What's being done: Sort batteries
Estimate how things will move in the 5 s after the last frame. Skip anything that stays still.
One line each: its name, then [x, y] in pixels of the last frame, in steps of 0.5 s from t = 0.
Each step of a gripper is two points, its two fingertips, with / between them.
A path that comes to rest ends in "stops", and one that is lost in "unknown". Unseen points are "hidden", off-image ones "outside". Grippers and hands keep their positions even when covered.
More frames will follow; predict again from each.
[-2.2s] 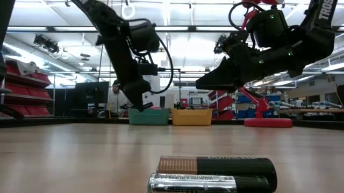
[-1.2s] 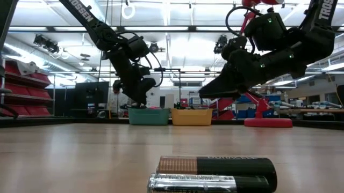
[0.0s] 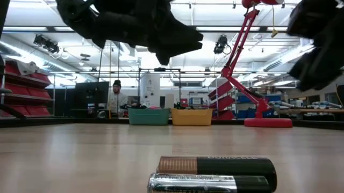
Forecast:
black and copper Duracell AA battery: [217, 173] [217, 173] [217, 173] [216, 173] [218, 171] [217, 165] [214, 156] [217, 149] [232, 149] [252, 158] [272, 166]
robot's left gripper: [202, 45]/[203, 37] [187, 47]/[178, 36] [181, 70]/[154, 47] [204, 129]/[186, 129] [197, 145]/[181, 149] [205, 126]/[203, 126] [196, 137]/[190, 143] [199, 145]/[198, 153] [201, 149]/[201, 150] [201, 145]/[202, 152] [201, 152]/[192, 160]
robot's right gripper: [312, 79]/[301, 88] outside outside outside outside outside outside outside outside outside/[324, 180] [264, 115]/[248, 115]

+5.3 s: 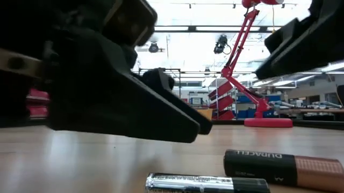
black and copper Duracell AA battery: [284, 171] [284, 171] [284, 172] [284, 172] [280, 165] [235, 112] [176, 89] [154, 102] hidden hidden hidden
robot's left gripper: [212, 131]/[199, 136] [240, 104]/[231, 103] [260, 103]/[258, 101] [274, 151]/[277, 172] [269, 176]/[270, 182] [235, 110]/[236, 110] [173, 83]/[175, 83] [144, 99]/[146, 99] [136, 106]/[140, 106] [145, 103]/[148, 104] [165, 97]/[168, 96]
robot's right gripper: [277, 74]/[263, 78] [308, 59]/[291, 68] [316, 54]/[297, 64] [317, 54]/[297, 64] [317, 54]/[297, 64] [333, 91]/[313, 95] [301, 138]/[293, 135] [270, 141]/[264, 137] [238, 131]/[237, 127] [236, 131]/[235, 128] [235, 128]/[233, 126]

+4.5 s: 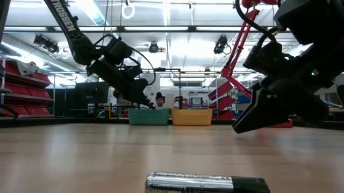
silver and black AAA battery: [207, 187] [207, 187] [207, 187] [207, 187] [207, 187] [207, 187] [207, 187] [216, 185] [225, 182] [231, 183] [238, 185]
robot's left gripper: [145, 103]/[148, 104] [165, 97]/[168, 96] [162, 80]/[157, 77] [125, 49]/[98, 38] [122, 42]/[63, 18] [165, 42]/outside [200, 119]/[159, 150] [198, 155]/[186, 186] [190, 177]/outside [189, 179]/[183, 192] outside
robot's right gripper: [236, 131]/[235, 128] [235, 128]/[233, 126] [237, 99]/[233, 99] [247, 56]/[244, 65] [272, 16]/[265, 36] [266, 22]/[257, 45] [265, 12]/[256, 37] outside/[260, 28] outside/[260, 19] outside/[266, 9] outside/[271, 7]

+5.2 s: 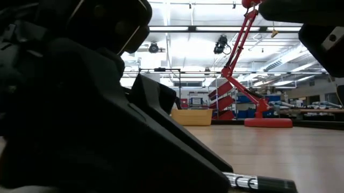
silver and black AAA battery: [240, 185] [246, 152] [210, 105] [191, 90] hidden hidden hidden hidden hidden hidden hidden
robot's left gripper: outside [239, 160]/[240, 162] [210, 105]/[210, 106] [186, 85]/[187, 85] [192, 95]/[193, 95] [187, 98]/[193, 97] [206, 74]/[211, 71] [209, 79]/[214, 77] [203, 84]/[209, 82] [204, 82]/[210, 81] [197, 90]/[202, 89]
robot's right gripper: outside/[267, 9] [249, 70]/[245, 76] [246, 48]/[249, 51] [282, 99]/[284, 98] [301, 124]/[303, 123] outside outside outside outside outside outside

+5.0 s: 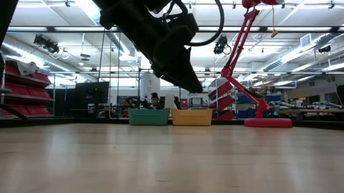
robot's left gripper: [197, 90]/[202, 89] [169, 101]/[174, 102] [155, 59]/[159, 57] [137, 82]/[140, 78] [137, 87]/[140, 82] [138, 86]/[141, 81] [144, 74]/[145, 67] [148, 55]/[147, 48] [198, 47]/[199, 38] [221, 33]/[227, 15] [218, 40]/[224, 25]
robot's right gripper: outside outside [243, 113]/[243, 111] [196, 104]/[196, 103] [192, 92]/[193, 92] [193, 93]/[198, 90] [215, 80]/[217, 77] [304, 70]/[286, 71] outside outside outside

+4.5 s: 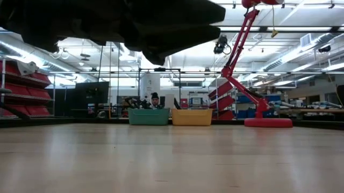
dark cylindrical battery: hidden hidden hidden hidden hidden hidden hidden [224, 7] [222, 9] [211, 49] [182, 82]
robot's left gripper: [221, 33]/[227, 15] [218, 40]/[224, 25] [216, 46]/[222, 31] [216, 48]/[222, 33] [217, 30]/[224, 9] [221, 4]/outside [226, 6]/outside outside outside [215, 39]/[218, 37] [184, 75]/[186, 75]
robot's right gripper: outside outside outside outside outside [274, 17]/[275, 18] [229, 9]/[230, 10] [219, 6]/[221, 8] [216, 3]/[220, 6] [232, 38]/[247, 38] [247, 85]/[264, 77]

